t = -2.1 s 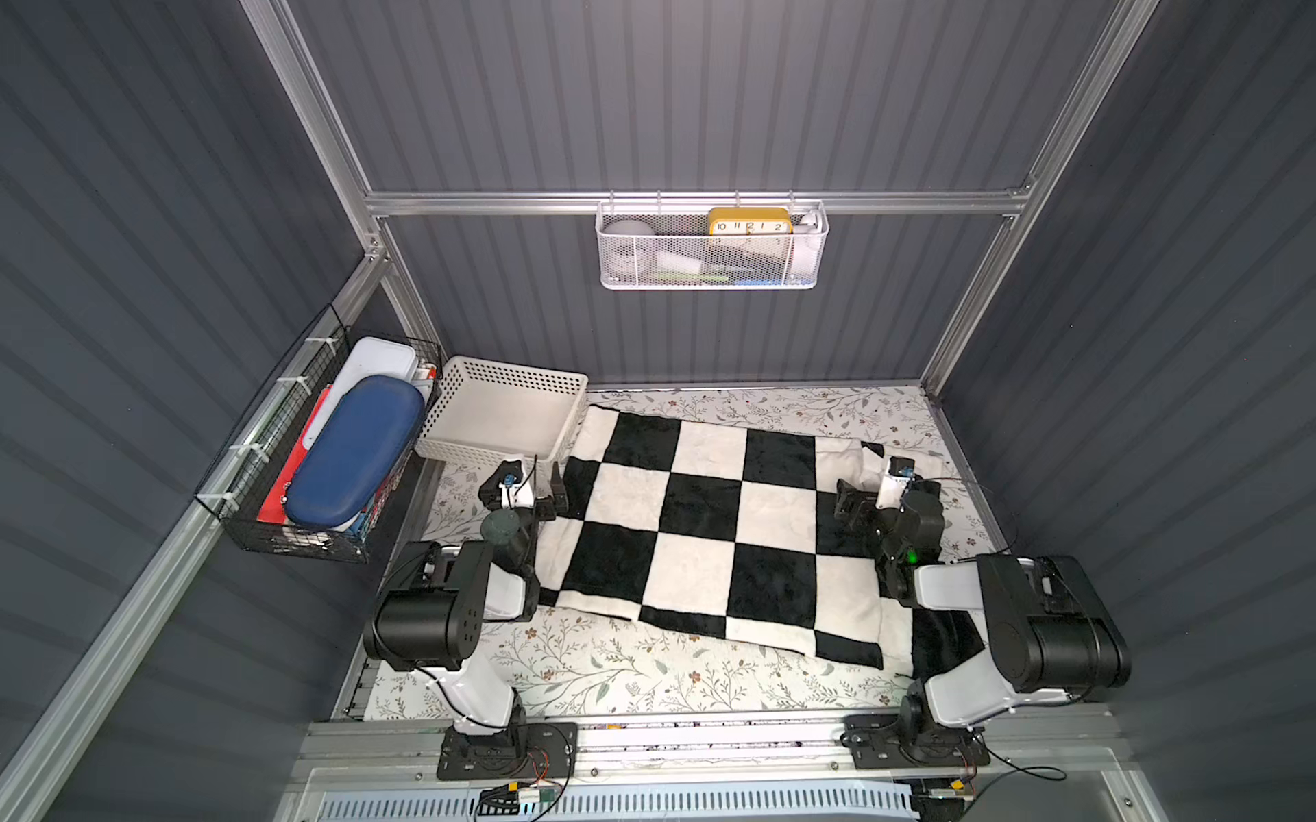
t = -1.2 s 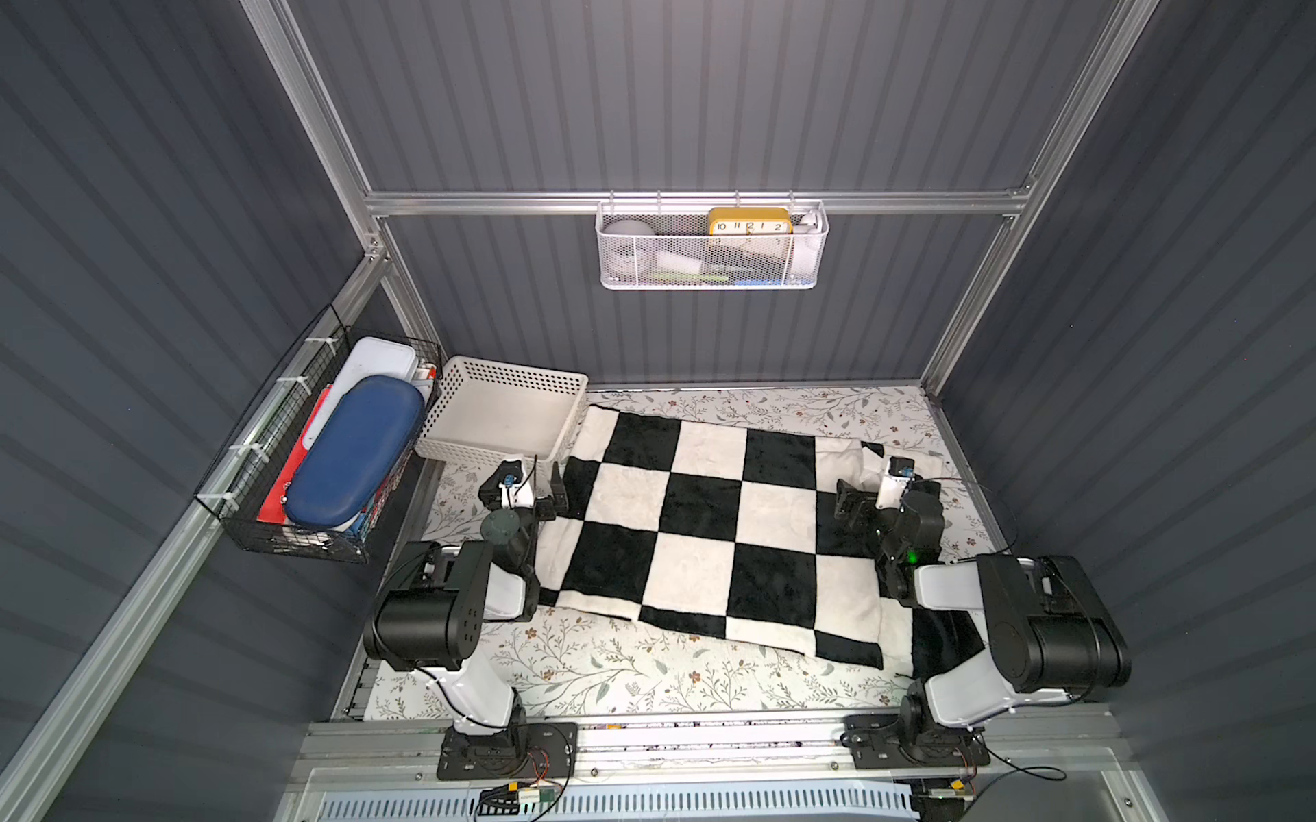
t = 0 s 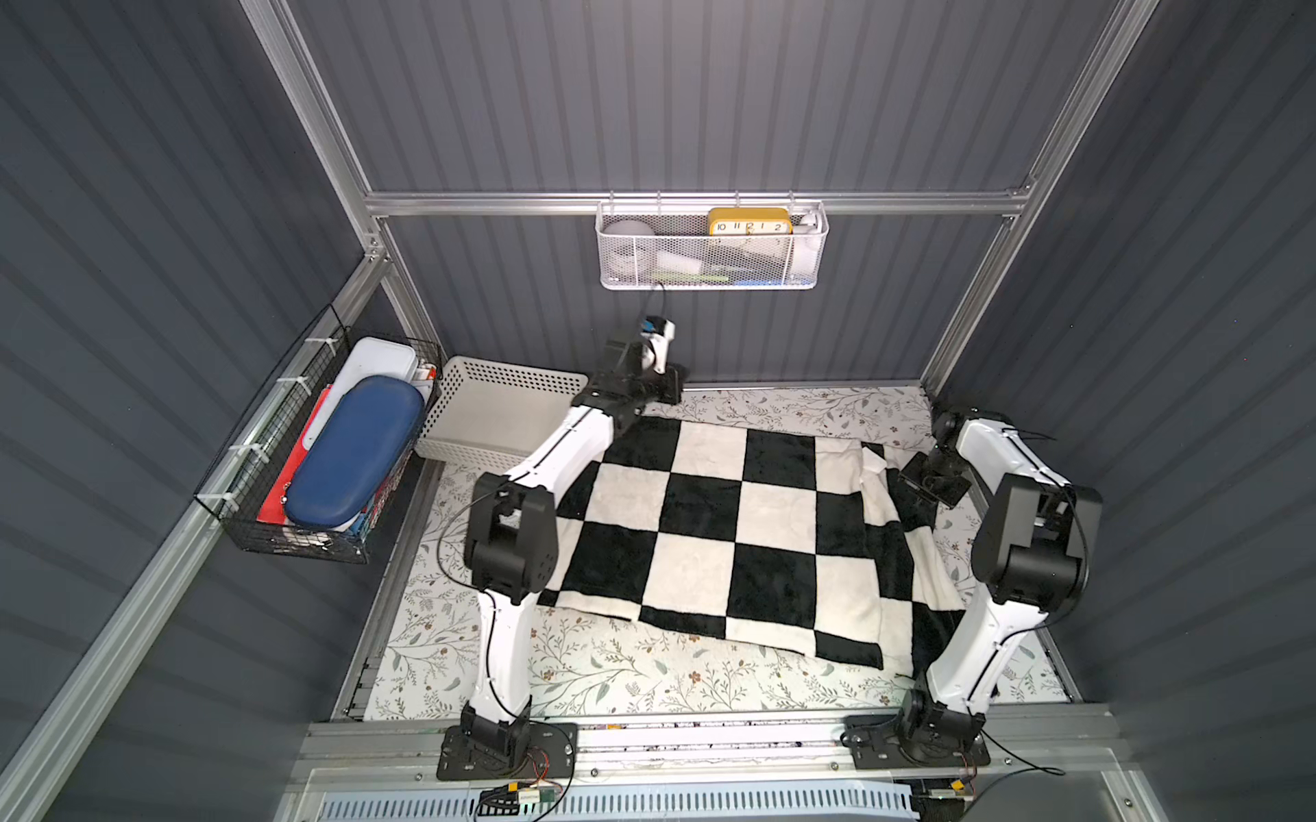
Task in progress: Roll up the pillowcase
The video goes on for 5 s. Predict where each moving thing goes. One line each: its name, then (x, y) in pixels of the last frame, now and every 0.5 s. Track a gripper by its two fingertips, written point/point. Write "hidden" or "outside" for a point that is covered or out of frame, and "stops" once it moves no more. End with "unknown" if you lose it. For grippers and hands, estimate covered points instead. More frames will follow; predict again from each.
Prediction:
robot's left gripper: (686, 375)/(686, 375) (696, 456)/(696, 456) (709, 453)/(709, 453) (718, 450)/(718, 450) (625, 423)/(647, 413) (573, 559)/(582, 545) (573, 612)/(587, 585) (572, 621)/(581, 599) (574, 602)/(574, 602) (567, 614)/(582, 584) (567, 613)/(573, 600)
robot's right gripper: (918, 503)/(918, 503) (920, 499)/(920, 499) (935, 492)/(935, 492) (937, 481)/(937, 481) (923, 509)/(933, 516) (878, 549)/(896, 563) (848, 555)/(870, 573) (851, 562)/(874, 579) (896, 568)/(917, 591) (894, 559)/(914, 582) (884, 555)/(902, 576)

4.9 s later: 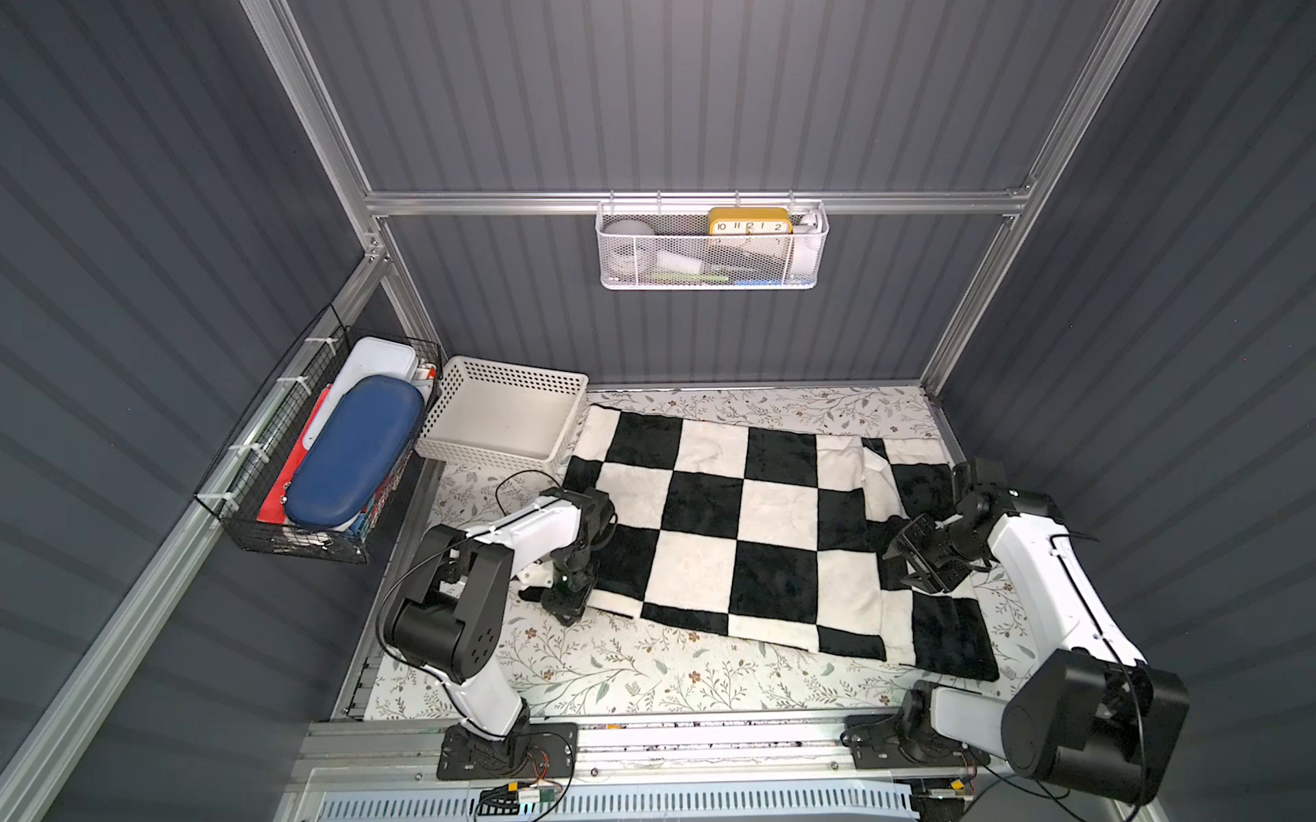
robot's left gripper: (565, 624)/(573, 606) (575, 605)/(586, 581) (576, 612)/(591, 582) (583, 593)/(590, 583) (589, 579)/(590, 577) (594, 566)/(599, 561) (595, 518)/(630, 496) (635, 466)/(653, 457) (671, 438)/(672, 438) (673, 448)/(675, 447) (691, 436)/(694, 434)
robot's right gripper: (885, 556)/(903, 578) (870, 545)/(887, 566) (869, 536)/(886, 557) (907, 557)/(925, 581) (947, 617)/(961, 652) (958, 643)/(974, 677) (932, 545)/(932, 546) (905, 469)/(905, 469) (898, 477)/(898, 477) (883, 493)/(887, 497) (891, 475)/(892, 475)

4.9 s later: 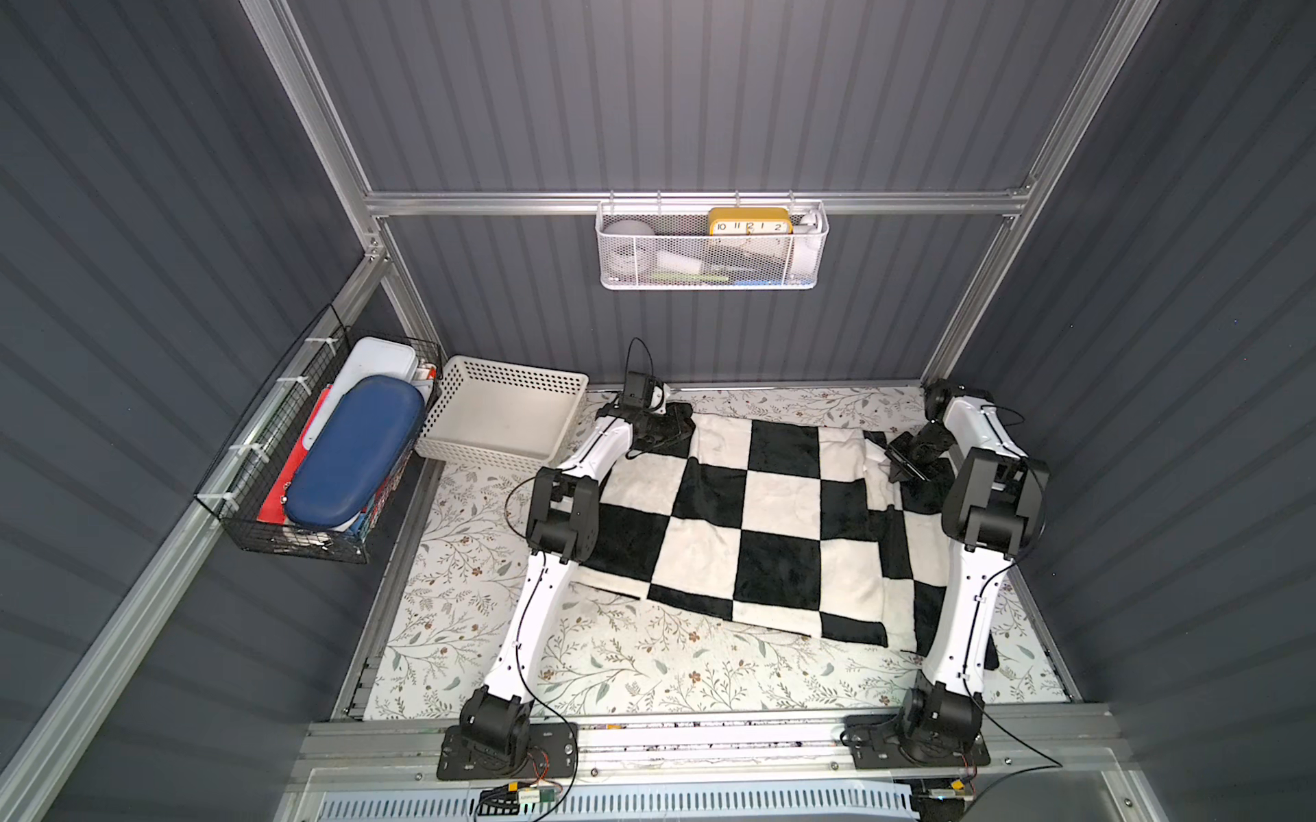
robot's left gripper: (689, 437)/(692, 436) (690, 432)/(697, 427) (653, 397)/(677, 382) (588, 530)/(598, 516) (576, 577)/(587, 556) (574, 596)/(586, 570) (581, 582)/(584, 573) (586, 572)/(586, 572) (594, 562)/(594, 562) (602, 556)/(603, 555) (603, 557)/(603, 556)
robot's right gripper: (889, 480)/(890, 481) (900, 461)/(902, 462) (911, 432)/(921, 444) (854, 534)/(866, 549) (829, 534)/(843, 550) (823, 534)/(838, 551) (831, 534)/(848, 549) (865, 534)/(881, 551) (975, 591)/(989, 620) (990, 622)/(1003, 651) (993, 620)/(1005, 645)

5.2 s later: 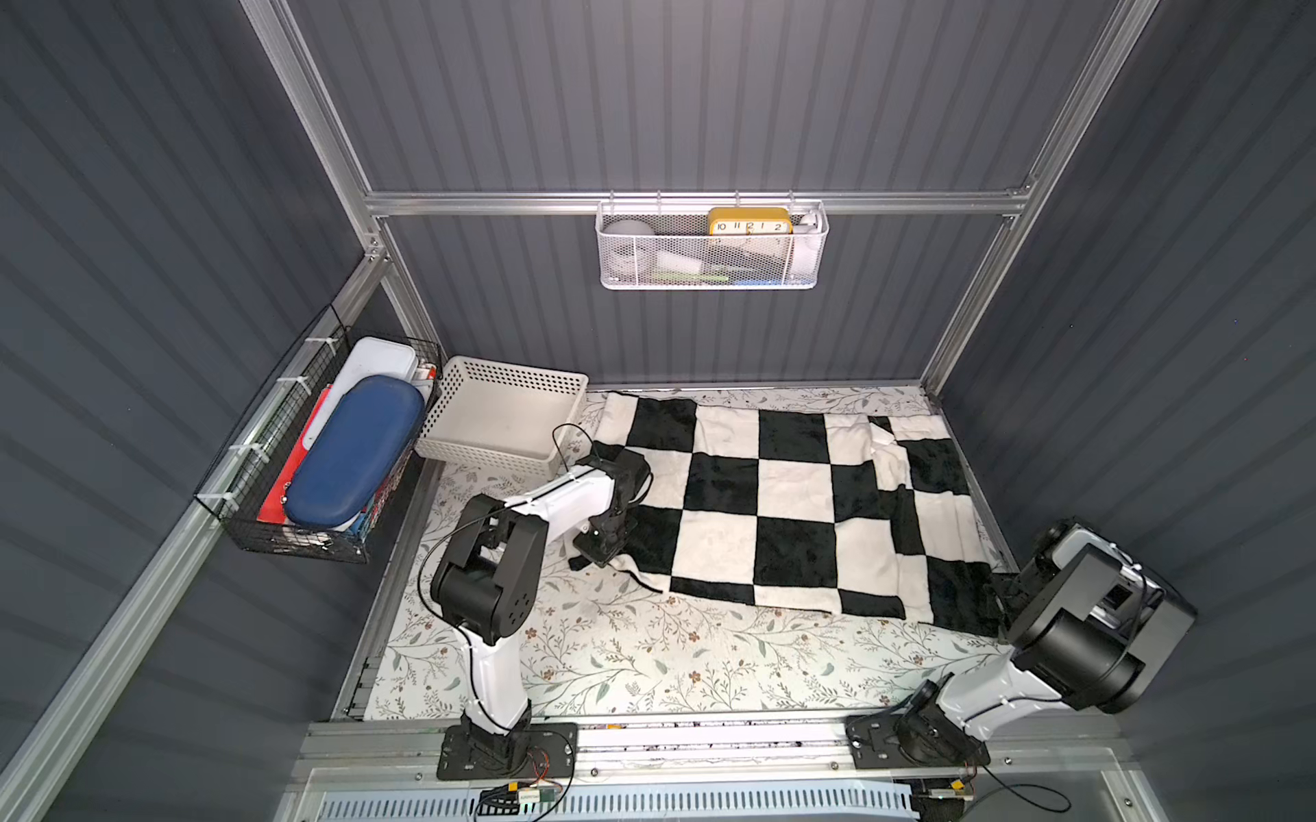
black and white checkered pillowcase: (783, 512) (786, 514) (786, 512) (786, 498) (784, 474) (785, 465) (781, 450) stops
robot's left gripper: (602, 556)/(603, 556) (602, 557)/(602, 557) (601, 532)/(601, 532) (589, 513)/(590, 512) (597, 455)/(597, 454) (621, 392)/(621, 392) (609, 374)/(610, 374) (617, 377)/(617, 377) (622, 368)/(622, 368) (611, 369)/(626, 358) (609, 371)/(639, 351)
robot's right gripper: (990, 617)/(1002, 642) (996, 630)/(997, 632) (995, 604)/(996, 605) (997, 566)/(997, 567) (999, 505)/(999, 506) (985, 471)/(985, 472) (973, 433)/(973, 433) (962, 421)/(962, 421) (952, 408)/(952, 408) (951, 405)/(951, 408) (943, 396)/(946, 420)

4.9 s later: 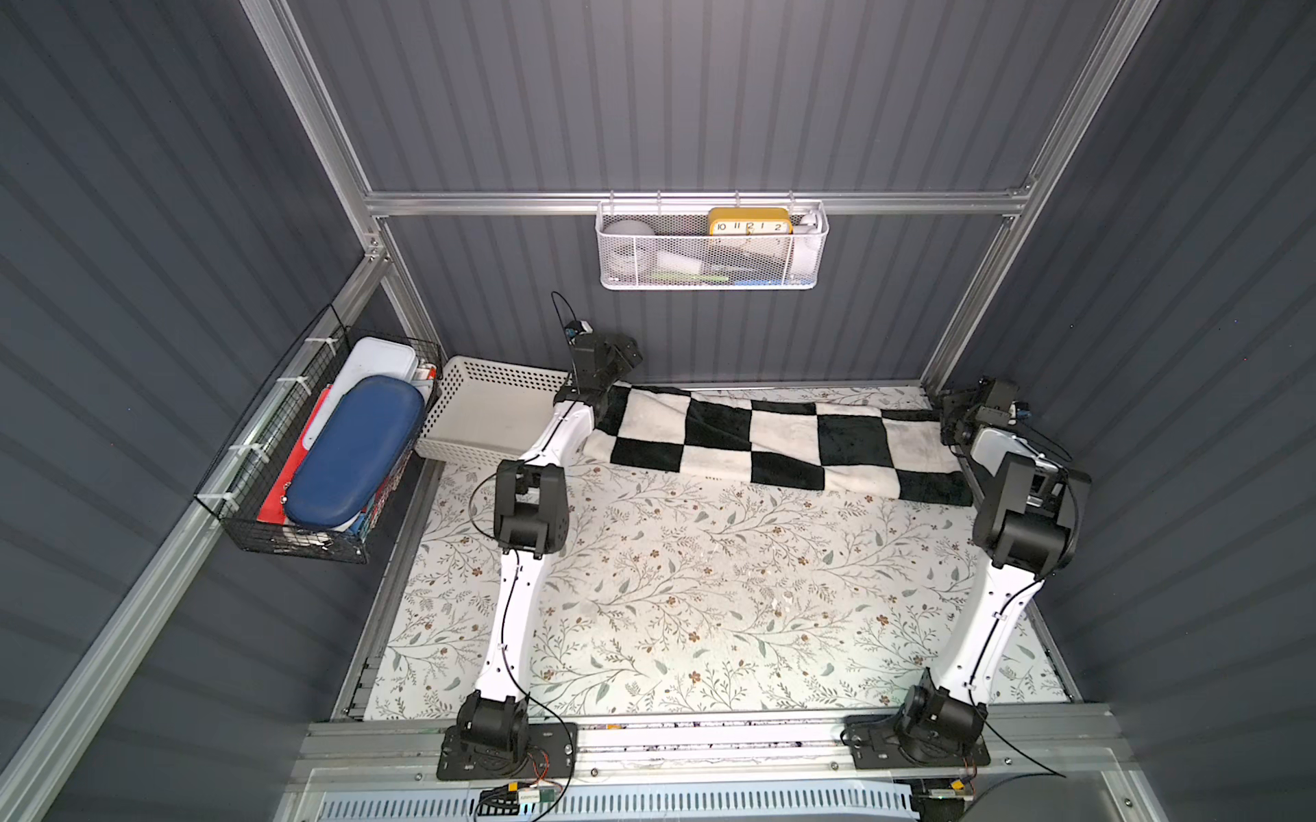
black and white checkered pillowcase: (779, 442) (779, 442) (779, 442) (780, 464) (774, 528) (769, 551) (769, 551) (769, 551) (780, 542) (790, 534) (790, 534)
robot's left gripper: (606, 365)/(636, 344) (661, 410)/(661, 410) (650, 437)/(650, 437) (658, 476)/(659, 476) (734, 615)/(734, 615) (782, 601)/(782, 601) (722, 535)/(723, 535) (695, 535)/(695, 535) (706, 552)/(706, 552) (705, 527)/(711, 527) (694, 563)/(710, 564)
robot's right gripper: (945, 394)/(948, 421) (911, 431)/(911, 431) (850, 461)/(850, 461) (874, 463)/(874, 463) (858, 449)/(859, 449) (819, 435)/(826, 445) (850, 501)/(851, 502) (796, 598)/(796, 598) (812, 582)/(812, 582) (824, 546)/(842, 558) (843, 643)/(876, 666)

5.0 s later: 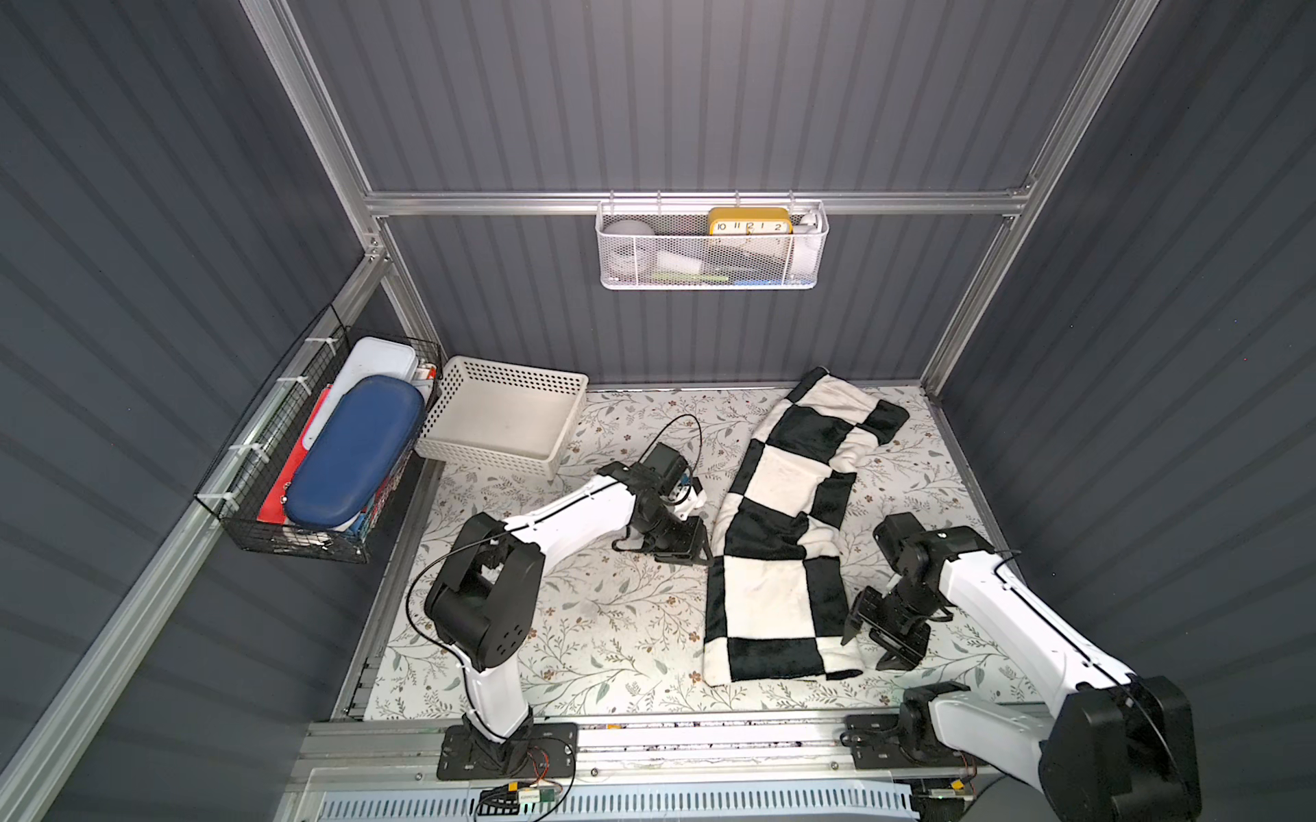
robot's left gripper: (694, 563)/(710, 564) (699, 572)/(715, 573) (701, 568)/(717, 569) (702, 565)/(719, 566) (703, 562)/(719, 563) (719, 564)/(743, 570) (725, 567)/(750, 573) (725, 568)/(750, 573) (731, 584)/(772, 629) (770, 591)/(799, 647) (763, 612)/(784, 670)
robot's right gripper: (843, 643)/(876, 666) (840, 652)/(870, 672) (845, 655)/(872, 671) (850, 665)/(867, 675) (855, 664)/(856, 665) (835, 639)/(836, 640) (825, 609)/(826, 609) (853, 593)/(853, 594) (842, 586)/(842, 587) stops

